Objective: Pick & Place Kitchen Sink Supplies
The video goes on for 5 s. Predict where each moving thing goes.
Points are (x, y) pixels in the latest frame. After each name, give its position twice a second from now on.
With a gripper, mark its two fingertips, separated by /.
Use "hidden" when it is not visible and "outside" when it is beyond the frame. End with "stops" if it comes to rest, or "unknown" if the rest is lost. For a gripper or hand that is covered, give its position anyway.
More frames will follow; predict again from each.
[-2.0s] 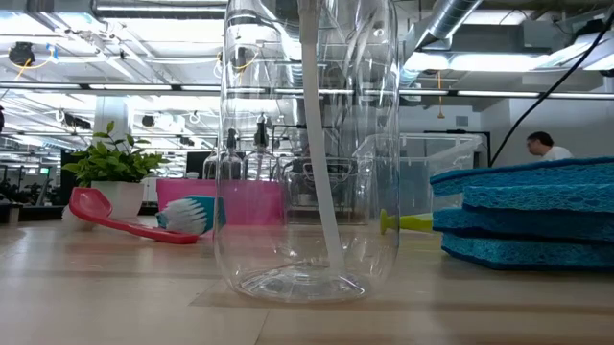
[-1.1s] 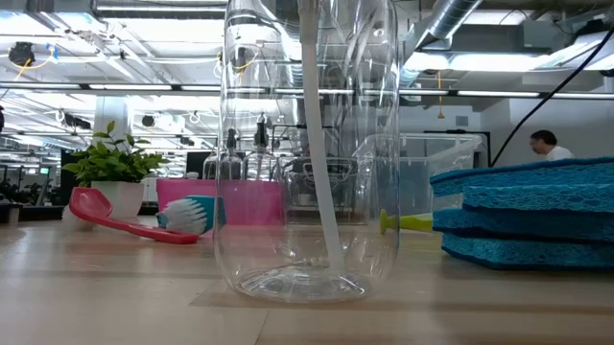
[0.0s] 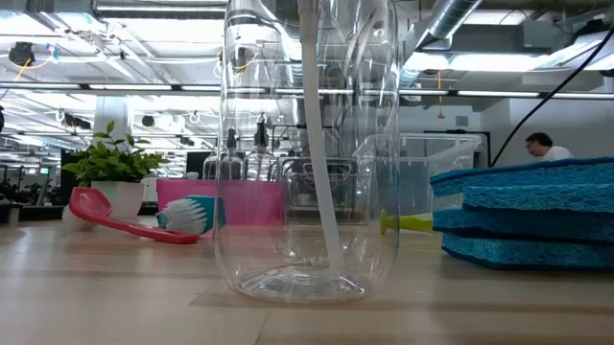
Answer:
clear bottle with black pump: hidden hidden hidden hidden hidden hidden hidden hidden hidden (222, 21) (204, 93)
robot's left gripper: outside outside outside outside outside outside outside outside outside outside (197, 48)/(202, 38)

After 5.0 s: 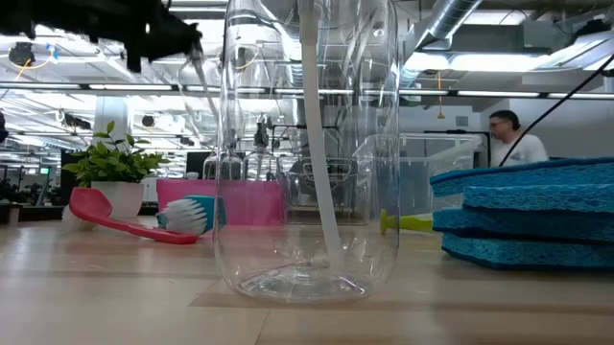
clear bottle with black pump: (204, 93) (206, 129) (210, 155) (211, 165) (206, 166) (208, 166) (212, 167) stops
robot's left gripper: (197, 48)/(202, 38) (197, 88)/(204, 81) (208, 114)/(216, 109) (211, 124)/(219, 120) (212, 123)/(221, 118) (212, 131)/(222, 127) (215, 132)/(224, 127) stops

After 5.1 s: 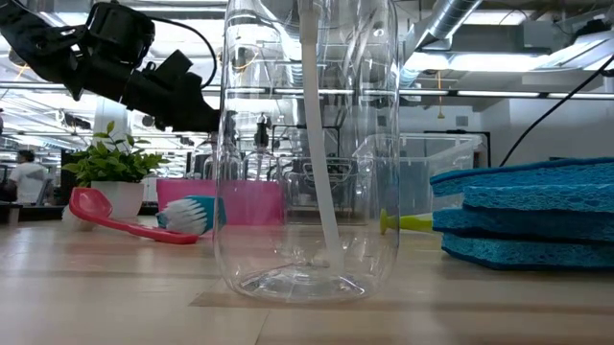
robot's left gripper: (219, 129)/(228, 125) (218, 122)/(226, 118) (218, 124)/(225, 122) (217, 123)/(224, 123) (210, 121)/(220, 124) (199, 101)/(212, 110) (206, 17)/(220, 9) outside (239, 10)/(239, 10) (247, 115)/(247, 115) (243, 151)/(243, 151)

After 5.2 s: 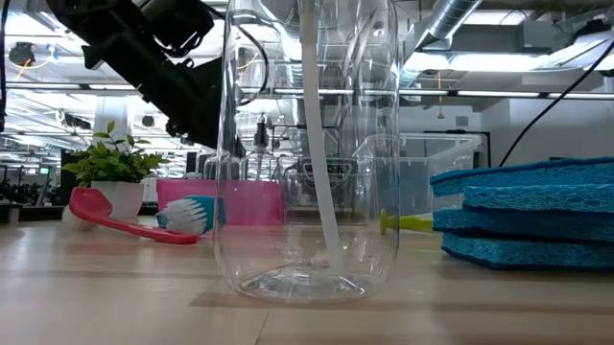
robot's left gripper: (241, 155)/(241, 155) (232, 160)/(232, 160) (226, 160)/(226, 160) (217, 165)/(217, 165) (215, 158)/(215, 158) (212, 137)/(212, 137) (206, 98)/(206, 98) (206, 51)/(202, 44) (214, 31)/(206, 18) (223, 39)/(218, 26) (226, 39)/(221, 26)

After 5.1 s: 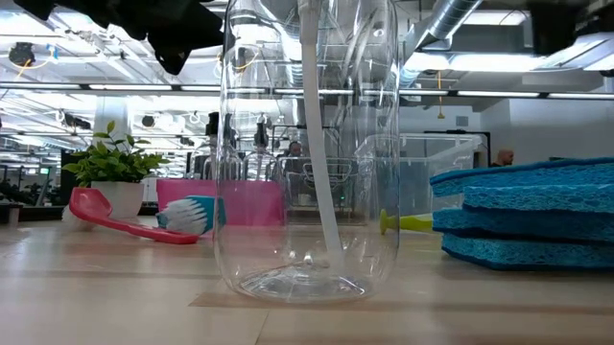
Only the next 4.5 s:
robot's left gripper: (226, 39)/(221, 26) (227, 40)/(222, 27) (223, 33)/(217, 19) (214, 21)/(205, 5) outside (234, 1)/outside (258, 21)/outside outside outside outside
robot's right gripper: outside/(524, 8) outside/(513, 40) (591, 13)/(511, 55) stops

